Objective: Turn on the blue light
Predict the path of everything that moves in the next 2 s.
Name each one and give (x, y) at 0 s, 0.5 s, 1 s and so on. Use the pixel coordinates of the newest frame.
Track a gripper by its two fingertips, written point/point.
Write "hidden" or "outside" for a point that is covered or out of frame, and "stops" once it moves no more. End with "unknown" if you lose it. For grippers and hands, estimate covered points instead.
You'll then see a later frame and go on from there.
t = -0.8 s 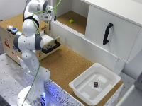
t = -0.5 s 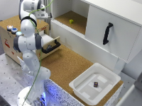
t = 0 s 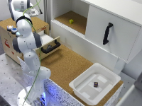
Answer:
gripper: (29, 19)/(21, 20) (21, 18)/(13, 20) (18, 19)/(12, 21) (16, 20)/(15, 21) (15, 22)/(15, 22)

